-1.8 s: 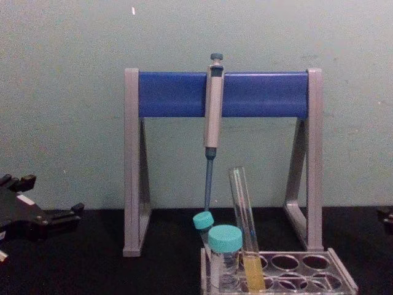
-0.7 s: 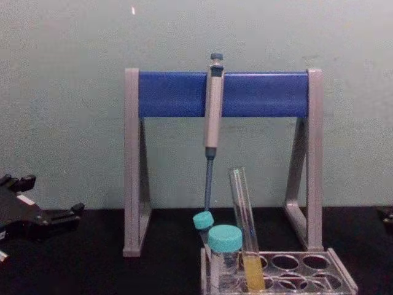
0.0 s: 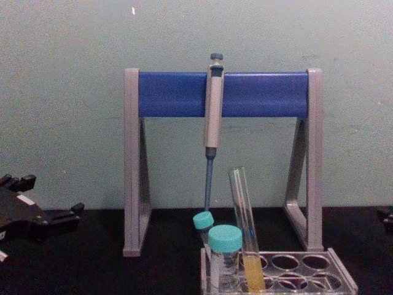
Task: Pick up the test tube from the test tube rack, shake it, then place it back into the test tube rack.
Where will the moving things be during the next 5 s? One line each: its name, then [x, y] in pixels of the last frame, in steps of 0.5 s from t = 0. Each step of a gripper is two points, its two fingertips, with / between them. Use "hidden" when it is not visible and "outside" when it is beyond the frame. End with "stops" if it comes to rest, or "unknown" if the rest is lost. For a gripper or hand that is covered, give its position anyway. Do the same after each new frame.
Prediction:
glass test tube with yellow liquid: [248, 238] [248, 238] [248, 238] [248, 238] [248, 238] [248, 238] [248, 238] [248, 238] [248, 238] [250, 237] [253, 231]
robot's right gripper: [382, 211]/outside [380, 212]/outside [331, 220]/[372, 192] [274, 229]/[311, 200] [242, 219]/[278, 194] [226, 215]/[261, 194] [215, 221]/[250, 198] [214, 223]/[249, 200] [220, 218]/[242, 203] [229, 213]/[238, 207] [229, 213]/[238, 207]

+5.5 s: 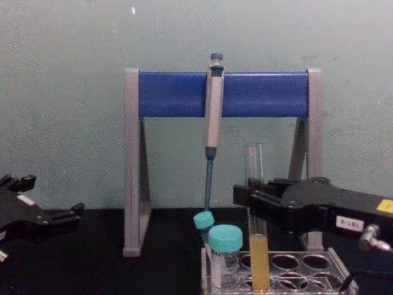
glass test tube with yellow liquid: [258, 224] [269, 175] [279, 146] [281, 140] [305, 151] [296, 149] [278, 141] [311, 146] [301, 144] [291, 142] [281, 140]
robot's right gripper: [237, 191]/[246, 185] [252, 136]/[262, 132] [264, 104]/[273, 101] [265, 105]/[274, 102] [292, 109]/[301, 106] [261, 124]/[270, 120] [263, 106]/[272, 103] [295, 110]/[304, 107] [267, 132]/[276, 128] [256, 102]/[265, 100] [273, 106]/[282, 103]

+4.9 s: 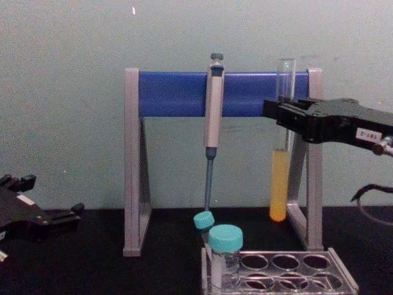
glass test tube with yellow liquid: [282, 140] [276, 139] [270, 137] [270, 136] [279, 136] [285, 140] [278, 159] [272, 181] [268, 198] [265, 211] [262, 223]
robot's right gripper: [267, 105]/[277, 102] [292, 118]/[301, 115] [251, 112]/[260, 109] [262, 100]/[271, 97] [272, 100]/[281, 98] [272, 99]/[281, 97] [262, 108]/[271, 105] [256, 143]/[265, 139] [250, 150]/[259, 146] [247, 167]/[256, 163] [244, 189]/[253, 183]

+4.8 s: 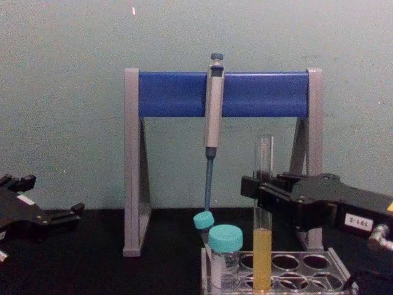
glass test tube with yellow liquid: [263, 218] [260, 230] [258, 237] [257, 239] [252, 238] stops
robot's right gripper: [246, 182]/[255, 177] [243, 198]/[252, 192] [241, 208]/[250, 202] [240, 215]/[249, 209] [239, 218]/[250, 211] [228, 222]/[257, 205] [225, 225]/[262, 202] [251, 128]/[291, 110] [355, 149]/outside [362, 250]/outside [359, 256]/outside

